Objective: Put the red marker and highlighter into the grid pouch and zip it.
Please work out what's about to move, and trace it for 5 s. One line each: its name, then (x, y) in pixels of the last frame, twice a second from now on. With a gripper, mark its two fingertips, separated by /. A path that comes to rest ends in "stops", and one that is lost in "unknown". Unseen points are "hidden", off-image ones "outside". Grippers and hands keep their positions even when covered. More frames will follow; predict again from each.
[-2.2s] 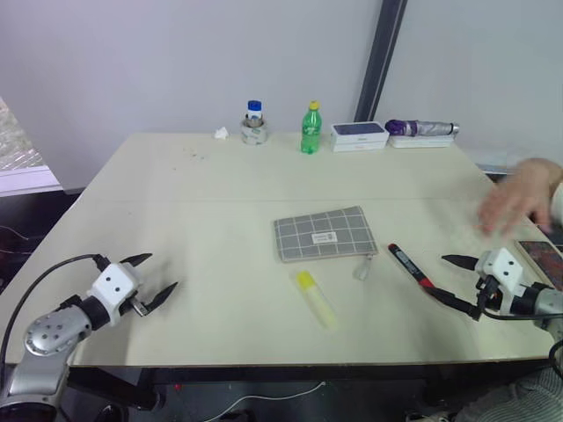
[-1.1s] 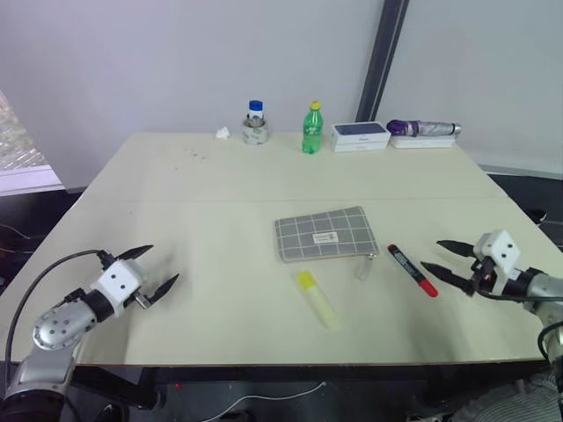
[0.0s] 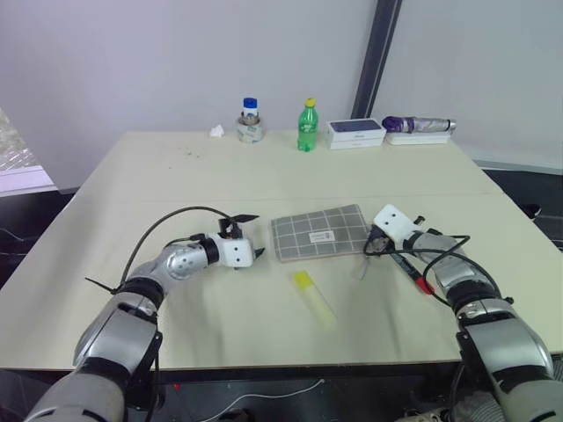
gray grid zipper pouch: (325, 235) (323, 235) (320, 235) (307, 233) (290, 230) (280, 226) (283, 224) (287, 224) (291, 228) (284, 225) (282, 225)
black marker with red cap: (409, 268) (404, 271) (398, 274) (395, 276) (390, 275) (387, 276) hidden hidden (384, 276) stops
left gripper: (259, 216)/(265, 248) (273, 219)/(275, 250) (285, 221)/(283, 251) (276, 228)/(274, 247) (260, 236)/(259, 245) (251, 239)/(252, 244) (255, 239)/(256, 245) (260, 240)/(261, 246) (264, 238)/(265, 244) (256, 234)/(257, 241) (253, 235)/(254, 242)
right gripper: (375, 227)/(364, 250) (371, 227)/(361, 251) (367, 228)/(357, 252) (369, 218)/(354, 241) (373, 206)/(351, 226) (351, 218)/(329, 234) (318, 229)/(306, 237) (286, 240)/(282, 243) (265, 248)/(260, 259) (297, 246)/(281, 282) (328, 275)/(307, 305)

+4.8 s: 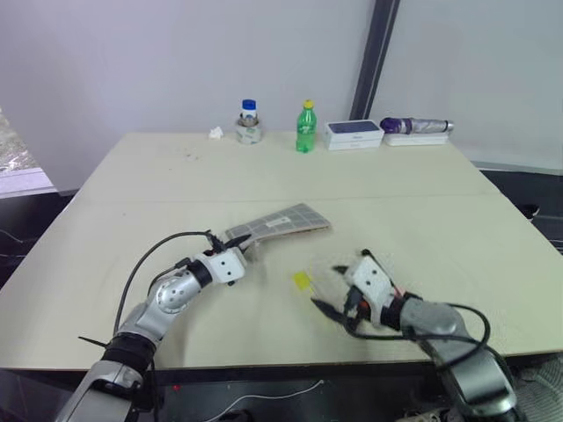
gray grid zipper pouch: (281, 224) (285, 226) (285, 226) (288, 229) (289, 223) (289, 229) (289, 234) (290, 235) (290, 236) (285, 241) (277, 242)
yellow highlighter: (317, 300) (317, 300) (318, 291) (337, 265) (330, 250) (327, 249) (323, 249) (309, 246) (296, 243) hidden hidden
left gripper: (252, 234)/(253, 241) (255, 236)/(256, 243) (255, 236)/(256, 243) (260, 241)/(260, 247) (261, 242)/(262, 248) (265, 249)/(265, 254) (269, 254)/(269, 259) (268, 249)/(267, 256) (267, 244)/(264, 252) (255, 246)/(254, 254) (246, 251)/(246, 258)
right gripper: (332, 267)/(311, 298) (324, 288)/(302, 316) (322, 291)/(316, 300) (340, 259)/(332, 270) (333, 243)/(324, 255) (326, 241)/(318, 253) (318, 240)/(311, 252) (306, 237)/(301, 251) (293, 234)/(291, 249) (302, 232)/(299, 269) (359, 253)/(341, 278)

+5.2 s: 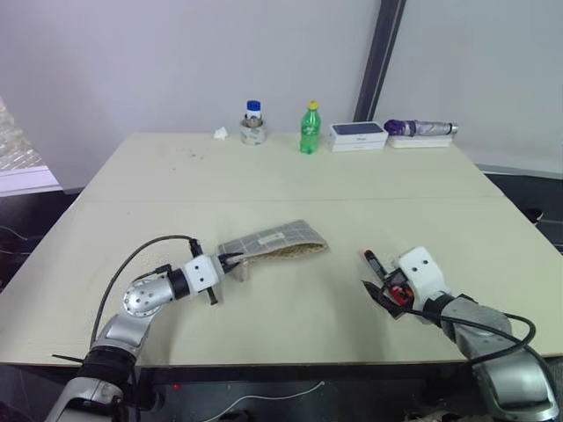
gray grid zipper pouch: (274, 243) (284, 244) (287, 244) (291, 246) (294, 246) (295, 247) (296, 249) (297, 250) (300, 251) stops
black marker with red cap: (387, 278) (372, 276) (339, 276) (326, 272) (309, 259) (302, 255) (311, 257) (319, 259) stops
left gripper: (244, 253)/(243, 260) (253, 252)/(252, 260) (256, 252)/(254, 260) (260, 254)/(258, 261) (262, 251)/(261, 258) (263, 249)/(262, 257) (265, 250)/(264, 258) stops
right gripper: (387, 264)/(362, 280) (379, 278)/(366, 289) (350, 277)/(345, 287) (336, 272)/(331, 282) (318, 255)/(314, 265) (306, 246)/(303, 263) (307, 241)/(301, 270) (307, 237)/(299, 276) (330, 248)/(321, 277) (341, 260)/(334, 279) (341, 258)/(334, 273)

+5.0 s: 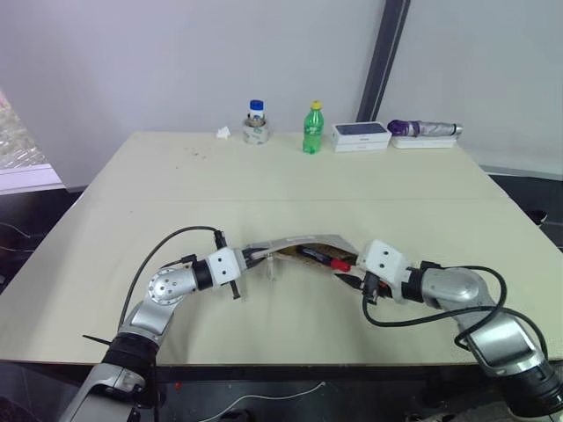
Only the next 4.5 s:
gray grid zipper pouch: (302, 251) (302, 251) (303, 251) (304, 246) (306, 246) (312, 252) (317, 249) (313, 247) (297, 249) (287, 253)
black marker with red cap: (323, 258) (322, 258) (311, 255) (305, 249) (305, 244) hidden hidden hidden hidden hidden
left gripper: (268, 249)/(267, 257) (268, 249)/(267, 257) (271, 249)/(270, 257) (271, 250)/(270, 258) (273, 254)/(271, 262) (281, 257)/(278, 264) (285, 252)/(283, 260) (282, 251)/(281, 258) (242, 254)/(250, 270) (201, 256)/(222, 282)
right gripper: (341, 258)/(334, 273) (339, 256)/(336, 269) (325, 253)/(323, 265) (327, 242)/(324, 267) (330, 250)/(321, 289) (311, 274)/(295, 306) (296, 270)/(281, 290) (296, 272)/(293, 275) (340, 268)/(333, 283) (367, 269)/(353, 298)

